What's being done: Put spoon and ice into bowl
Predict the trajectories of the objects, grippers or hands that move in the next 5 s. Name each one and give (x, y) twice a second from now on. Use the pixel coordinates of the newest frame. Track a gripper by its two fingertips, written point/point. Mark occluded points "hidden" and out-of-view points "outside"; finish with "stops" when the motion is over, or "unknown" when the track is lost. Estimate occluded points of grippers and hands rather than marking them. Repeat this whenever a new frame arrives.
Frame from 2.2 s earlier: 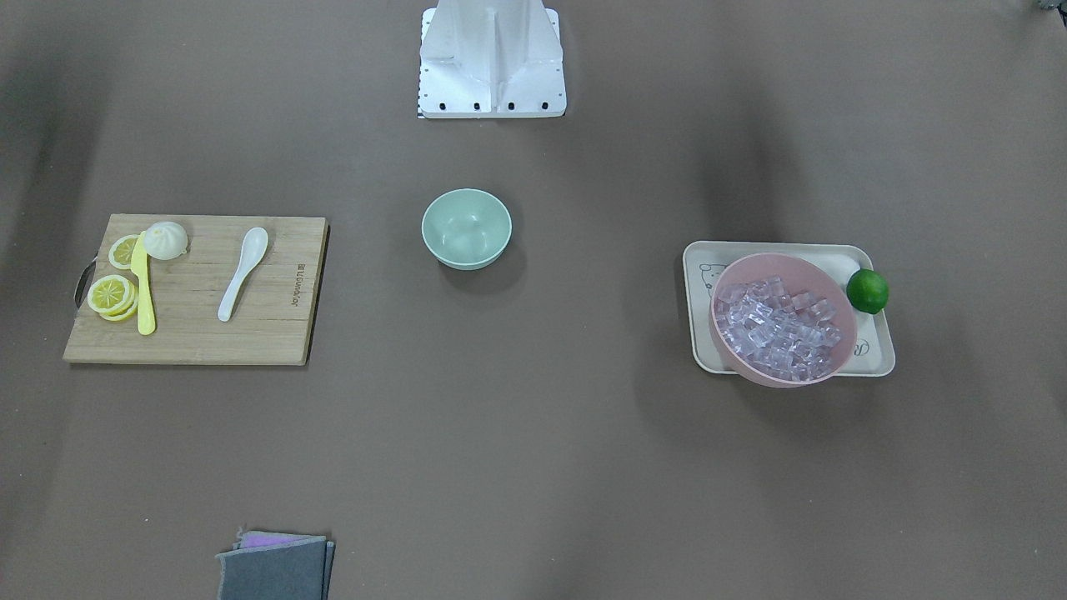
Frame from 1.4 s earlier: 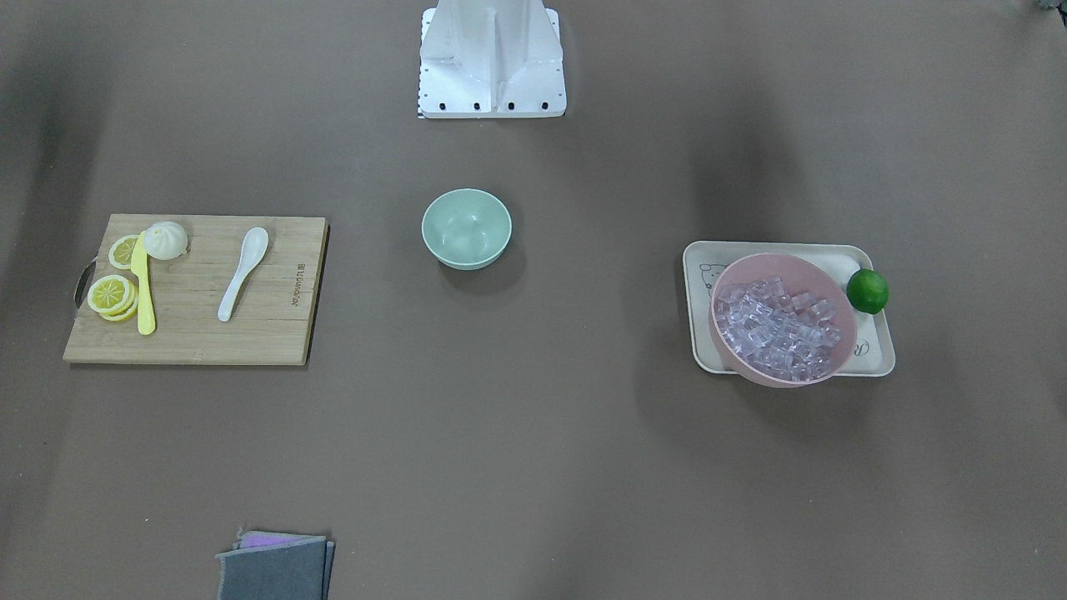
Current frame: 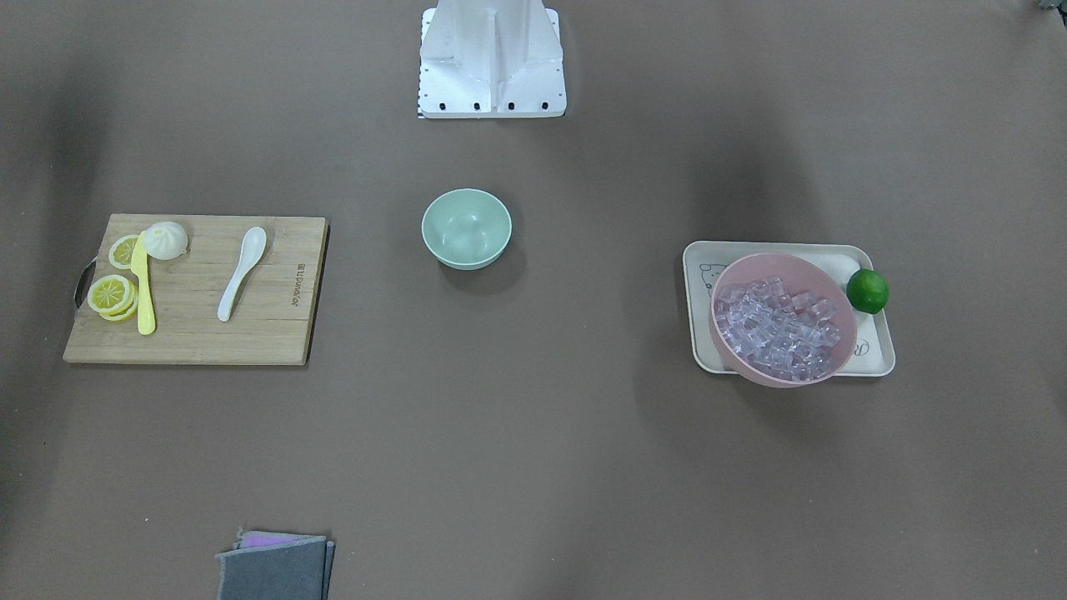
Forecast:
robot's left gripper: outside outside (992, 285)/(920, 254) (882, 311)/(815, 285) (841, 329)/(778, 309) (832, 338)/(784, 323) (833, 341)/(787, 327) (832, 342)/(789, 330) (824, 343)/(791, 333) (816, 340)/(798, 335) (801, 326)/(783, 319)
robot's right gripper: outside outside (37, 219)/outside (122, 229)/(40, 256) (132, 229)/(50, 256) stops

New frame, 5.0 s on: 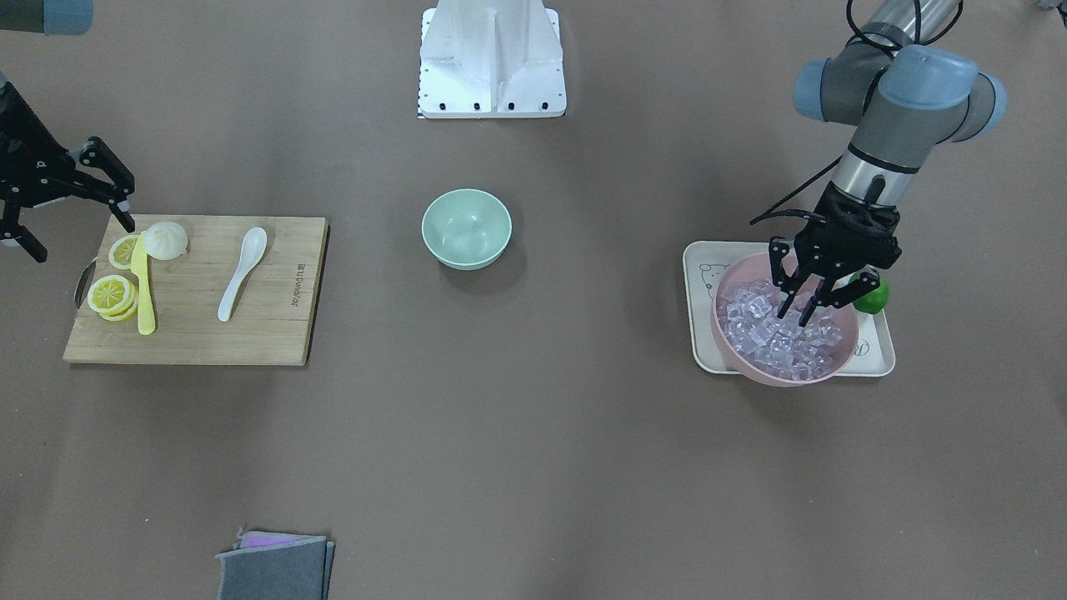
clear ice cube: (792, 318) (695, 294) (594, 257) (485, 198) (479, 204) (481, 215) (473, 225) (458, 232) stops
robot's left gripper: (799, 324)/(782, 318) (746, 309)/(729, 302) (580, 257)/(565, 250) (486, 199)/(472, 193) (474, 205)/(459, 199) (485, 225)/(471, 219) (488, 228)/(472, 221) (501, 224)/(455, 203) (621, 265)/(563, 238) (934, 302)/(866, 276) (1058, 290)/(986, 263)
robot's right gripper: (131, 230)/(49, 257) (131, 230)/(49, 257) (134, 232)/(54, 253) (134, 232)/(54, 253) (136, 233)/(56, 253) (139, 234)/(59, 255) (140, 235)/(61, 255) (146, 234)/(68, 255) (185, 241)/(112, 252) (228, 259)/(164, 256) (251, 288)/(195, 281)

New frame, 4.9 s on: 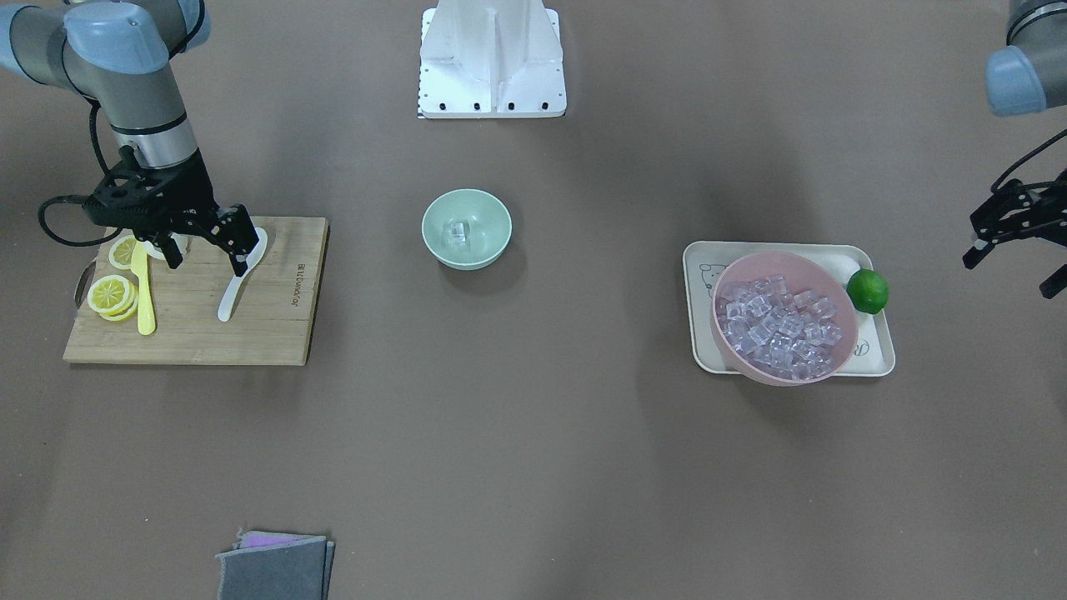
white spoon: (243, 270) (243, 270) (249, 265) (258, 256) (313, 233) (370, 223) (409, 232) (447, 242) (459, 243) stops
robot's left gripper: (1052, 291)/(980, 264) (1061, 290)/(989, 263) (1060, 290)/(988, 264) (1060, 291)/(988, 264) (1060, 292)/(988, 266) (1059, 293)/(988, 267) (1059, 294)/(989, 270) (1058, 297)/(989, 272) (1059, 296)/(991, 275) outside/(1033, 270) outside
robot's right gripper: (246, 281)/(188, 274) (253, 301)/(204, 295) (245, 300)/(225, 298) (252, 293)/(241, 292) (298, 266)/(288, 263) (375, 243)/(366, 238) (426, 265)/(419, 259) (429, 269)/(419, 262) (437, 269)/(394, 244) (401, 266)/(343, 242) (314, 272)/(244, 254)

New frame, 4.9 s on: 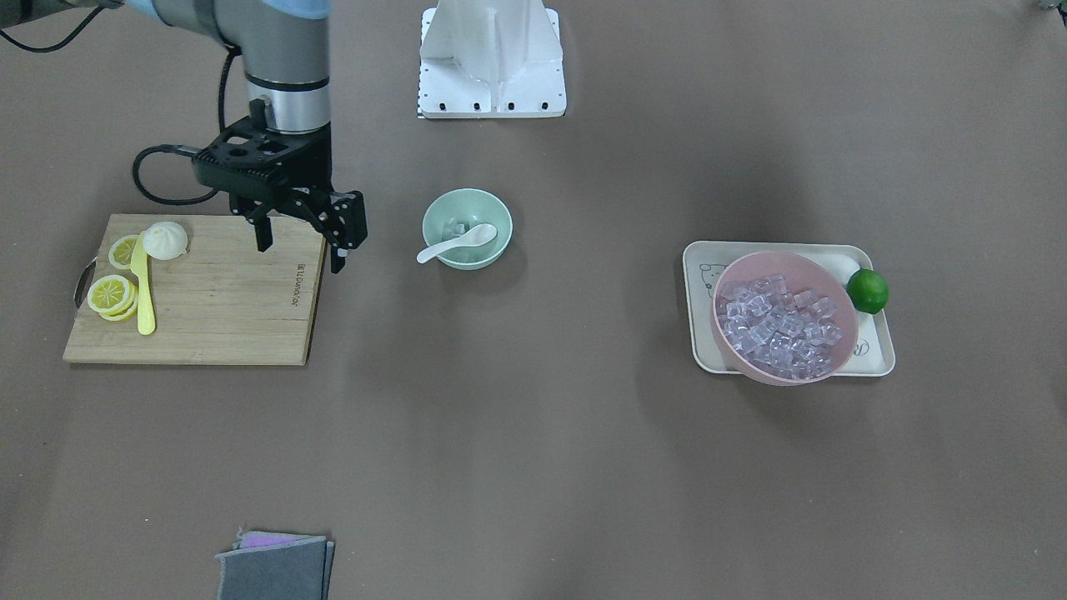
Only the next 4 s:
robot's right gripper: (336, 272)/(269, 252) (204, 269)/(122, 266) (23, 242)/outside outside outside outside outside stops

